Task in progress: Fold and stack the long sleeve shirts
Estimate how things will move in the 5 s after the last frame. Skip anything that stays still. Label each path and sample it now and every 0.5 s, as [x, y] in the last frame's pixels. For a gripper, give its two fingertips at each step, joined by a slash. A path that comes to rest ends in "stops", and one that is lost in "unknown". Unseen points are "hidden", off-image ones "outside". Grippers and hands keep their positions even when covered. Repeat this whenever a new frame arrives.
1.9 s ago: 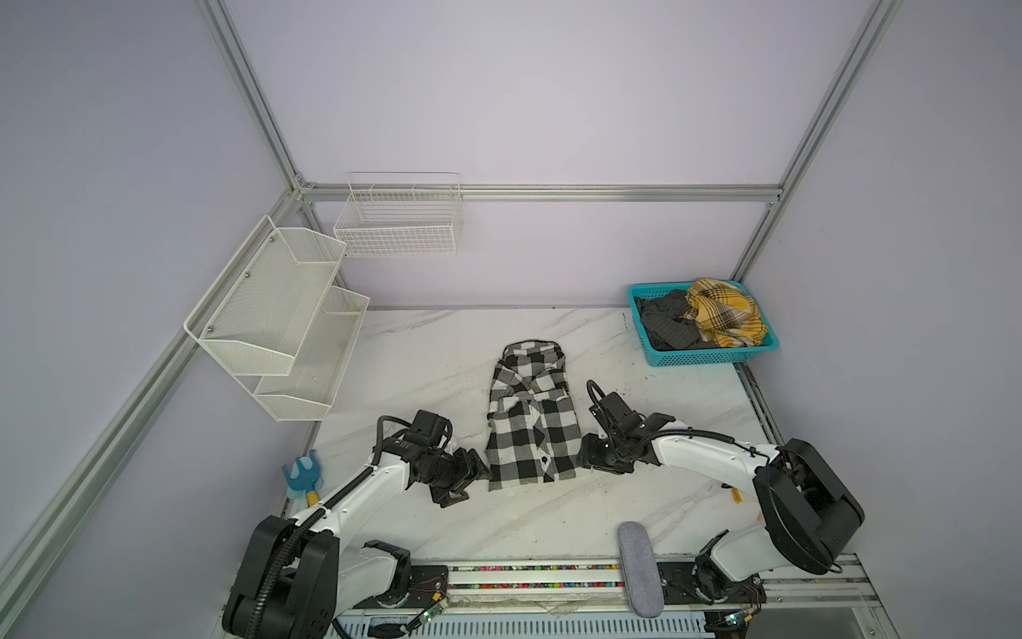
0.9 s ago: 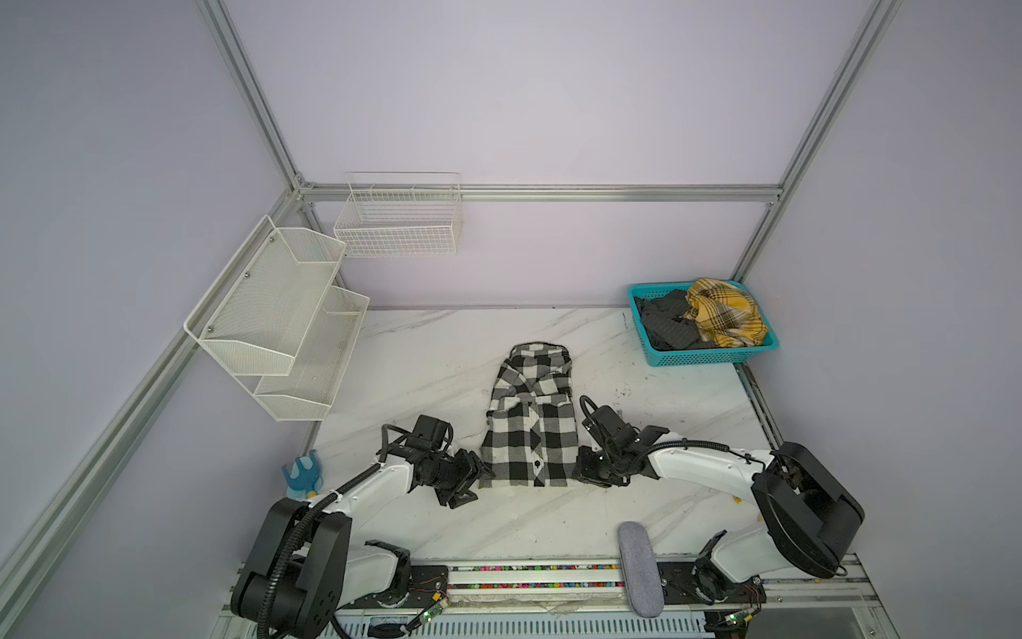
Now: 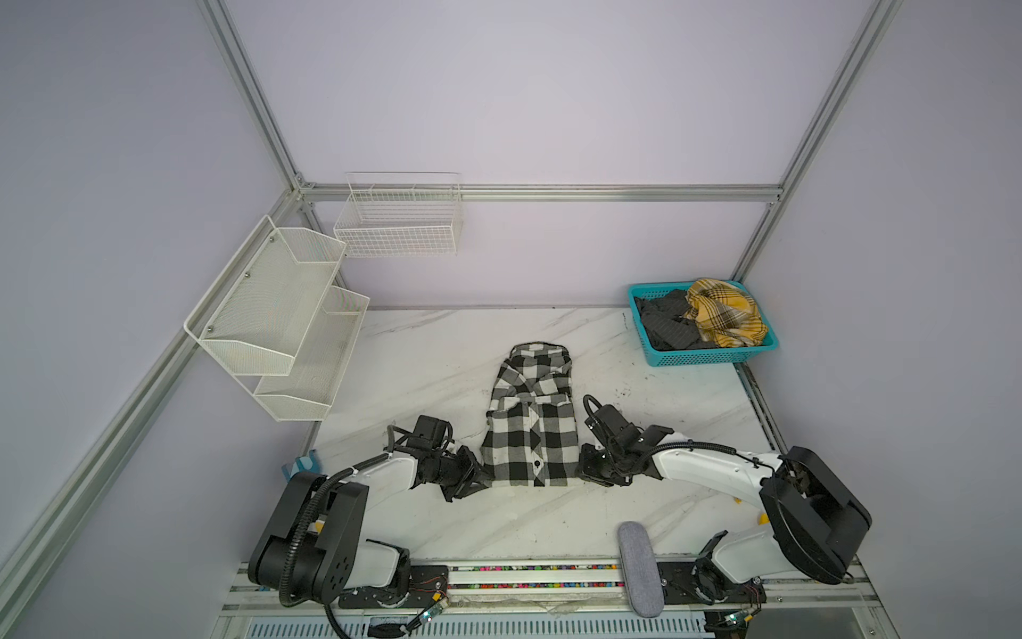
black and white plaid shirt: [532, 420] [532, 420] [531, 420] [530, 419] [530, 417] [530, 417] [531, 418] [535, 427] [538, 446] [546, 436] [546, 435]
robot's left gripper: [488, 485]/[493, 478] [489, 482]/[489, 482] [489, 482]/[489, 482] [486, 482]/[491, 477] [481, 481]/[489, 474] [481, 477]/[487, 471] [485, 472]/[485, 472] [489, 484]/[489, 484] [487, 502]/[487, 502] [496, 475]/[496, 475] [504, 455]/[504, 455]
robot's right gripper: [575, 474]/[584, 476] [574, 477]/[589, 483] [573, 476]/[579, 479] [574, 474]/[575, 474] [574, 470]/[574, 471] [574, 470]/[574, 471] [575, 470]/[575, 470] [581, 482]/[581, 482] [590, 484]/[591, 484] [591, 471]/[591, 471] [594, 460]/[594, 460]

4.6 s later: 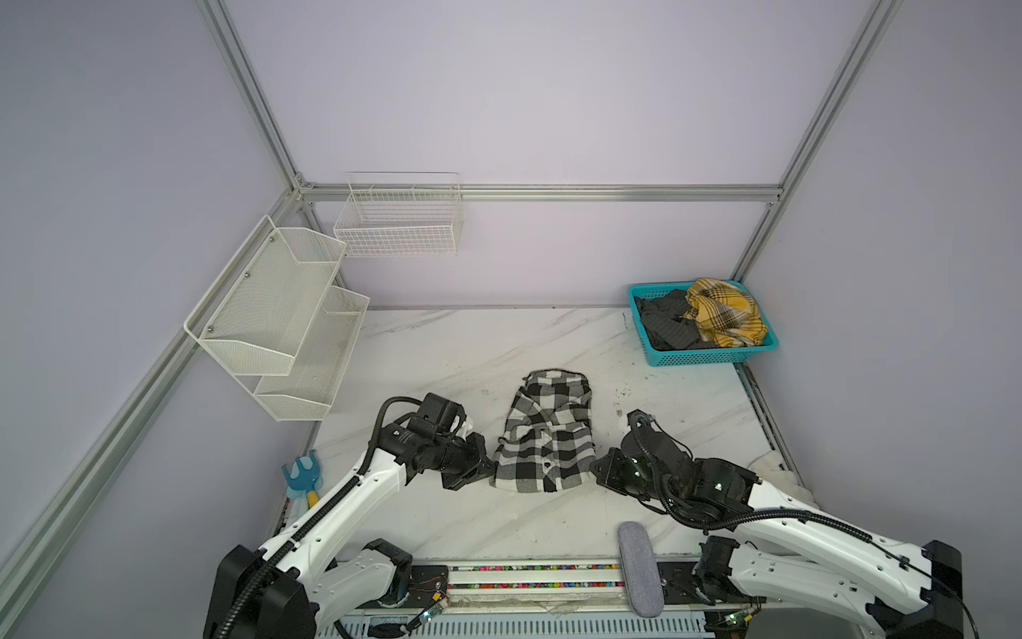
black and white plaid shirt: [548, 435] [545, 435] [543, 436] [548, 419] [564, 375] [567, 363] [567, 363] [558, 383] [549, 401] [545, 409] [538, 384]
robot's left gripper: [497, 471]/[497, 471] [504, 455]/[504, 455] [501, 468]/[501, 468] [503, 464]/[503, 464] [516, 337]/[535, 320] [512, 338]/[532, 322] [515, 372]/[534, 359] [531, 378]/[532, 377] [504, 428]/[516, 419] [493, 405]/[506, 394] [504, 391]/[504, 390]
robot's right gripper: [591, 467]/[591, 467] [593, 461]/[593, 461] [583, 467]/[583, 467] [598, 452]/[598, 452] [584, 326]/[603, 337] [594, 324]/[623, 335] [585, 356]/[612, 363] [580, 375]/[602, 382] [580, 399]/[603, 406] [572, 381]/[588, 387] [577, 380]/[578, 380]

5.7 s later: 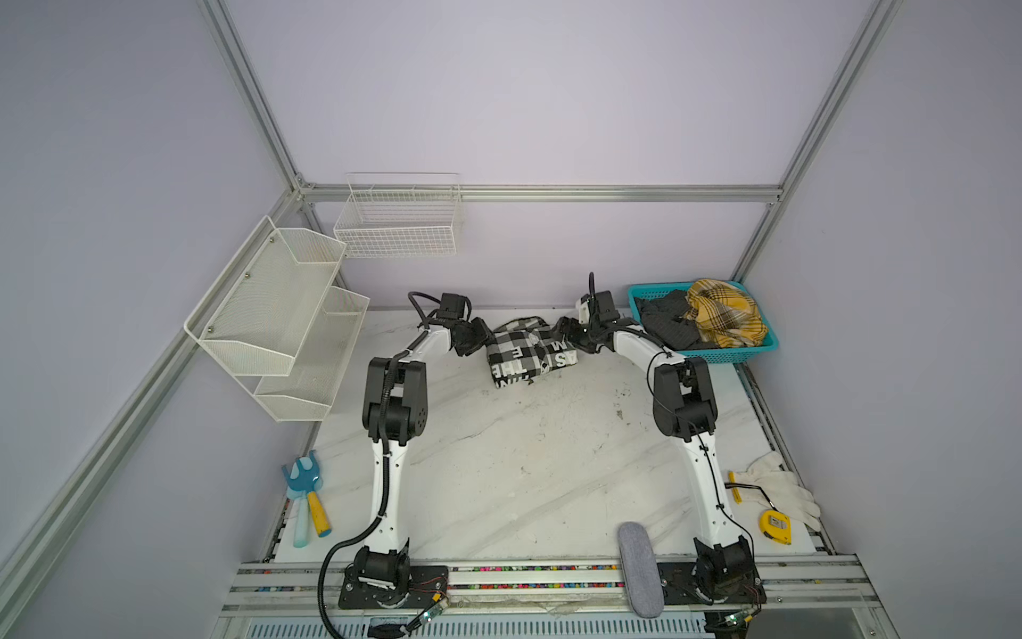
black and white plaid shirt: [529, 350] [529, 350] [527, 352] [524, 373] [516, 454] [516, 454] [518, 445] [516, 391] [516, 379] [515, 360] [513, 346]
robot's left gripper: [483, 342]/[496, 334] [490, 310]/[509, 300] [482, 366]/[501, 354] [500, 385]/[501, 385] [468, 465]/[486, 454] [464, 435]/[480, 425] [476, 418]/[476, 418] [476, 359]/[483, 355] [467, 339]/[484, 328] [500, 402]/[506, 398] [494, 380]/[504, 372]
robot's right gripper: [549, 331]/[570, 339] [560, 325]/[584, 333] [549, 356]/[568, 360] [551, 385]/[556, 386] [563, 436]/[586, 440] [556, 436]/[572, 439] [562, 428]/[563, 428] [549, 358]/[564, 362] [547, 359]/[563, 360] [535, 390]/[542, 390] [537, 377]/[545, 378]

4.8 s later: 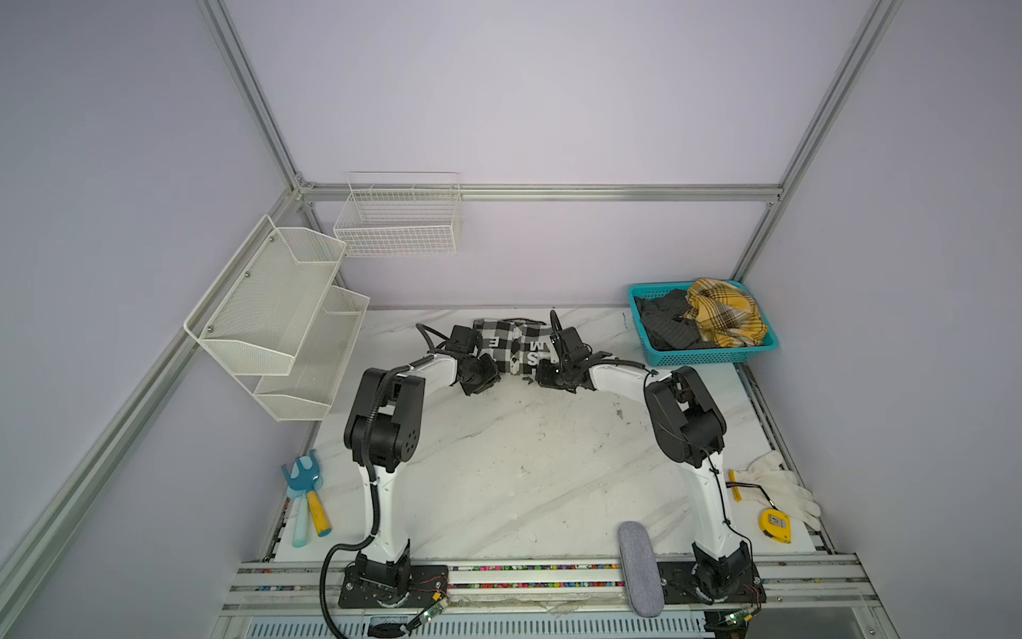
black and white plaid shirt: [514, 347] [511, 345] [511, 345] [511, 345] [515, 372] [517, 432] [517, 446] [517, 446] [517, 446] [517, 442] [518, 427]
robot's left gripper: [495, 383]/[501, 378] [493, 346]/[504, 338] [455, 359]/[470, 345] [475, 364]/[482, 356] [481, 386]/[482, 386] [467, 472]/[482, 459] [462, 416]/[476, 404] [471, 414]/[481, 404] [474, 407]/[478, 403] [476, 414]/[477, 414] [474, 389]/[475, 389]
robot's right gripper: [535, 379]/[541, 379] [533, 361]/[548, 363] [530, 352]/[547, 356] [531, 354]/[541, 357] [541, 378]/[543, 379] [561, 440]/[580, 445] [555, 412]/[568, 416] [548, 403]/[561, 406] [557, 420]/[564, 422] [558, 418]/[558, 418] [543, 375]/[544, 375]

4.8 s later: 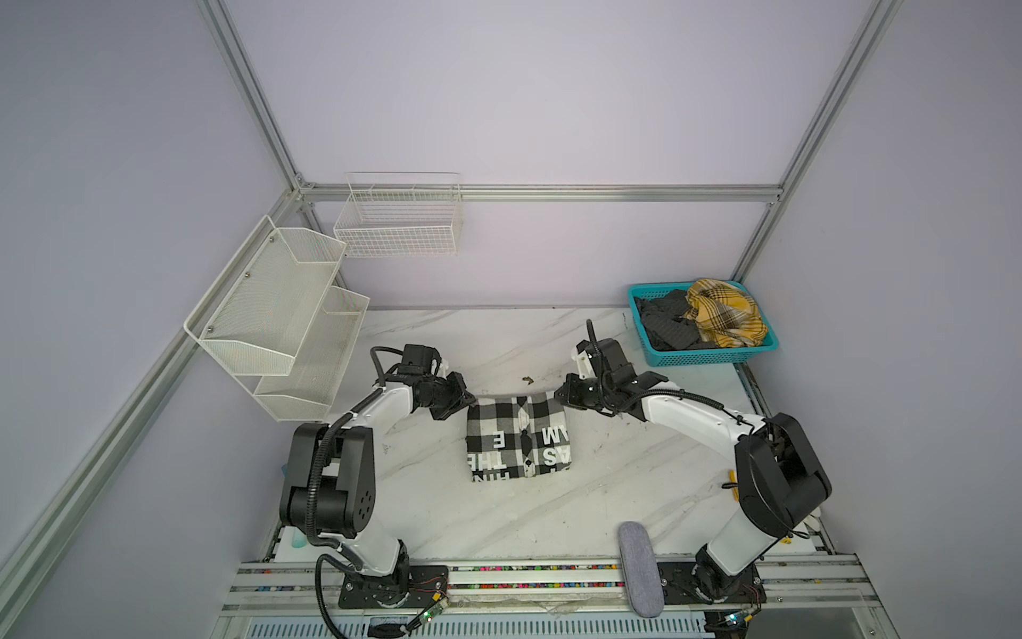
black and white plaid shirt: [517, 436] [519, 414] [518, 414] [514, 404] [515, 402] [516, 400] [516, 398] [516, 398] [514, 407] [512, 438] [511, 446]
robot's left gripper: [474, 399]/[474, 399] [463, 391]/[477, 379] [510, 393]/[521, 387] [503, 395]/[511, 390] [491, 376]/[506, 367] [499, 428]/[506, 423] [496, 416]/[507, 407] [491, 401]/[500, 394] [491, 403]/[499, 396] [480, 453]/[491, 444] [484, 431]/[494, 423]
robot's right gripper: [555, 395]/[555, 395] [538, 368]/[556, 371] [545, 409]/[553, 409] [527, 415]/[532, 415] [528, 391]/[535, 391] [544, 400]/[551, 401] [545, 392]/[552, 392] [536, 410]/[542, 410] [535, 420]/[541, 420] [544, 448]/[550, 448] [518, 415]/[524, 415]

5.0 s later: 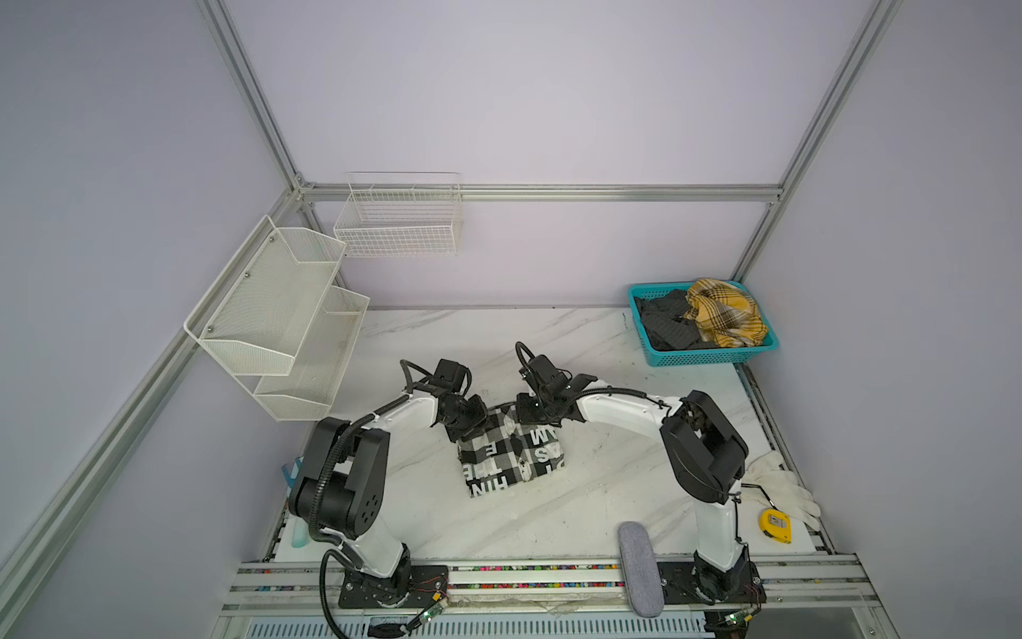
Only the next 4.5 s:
black and white plaid shirt: [511, 446] [508, 448] [511, 457] [511, 457] [511, 457] [510, 444] [511, 440] [514, 437] [491, 409] [404, 400]
robot's left gripper: [484, 432]/[494, 424] [474, 430]/[483, 422] [489, 429]/[501, 419] [453, 422]/[478, 403] [454, 456]/[479, 434] [477, 457]/[494, 434] [496, 447]/[501, 438] [497, 442]/[497, 441] [480, 412]/[481, 411] [397, 376]/[399, 376]
robot's right gripper: [517, 415]/[523, 415] [517, 424]/[521, 424] [541, 438]/[546, 438] [541, 430]/[546, 430] [533, 455]/[538, 454] [532, 438]/[537, 438] [533, 434]/[537, 434] [537, 431]/[542, 431] [557, 399]/[562, 400] [582, 397]/[587, 398]

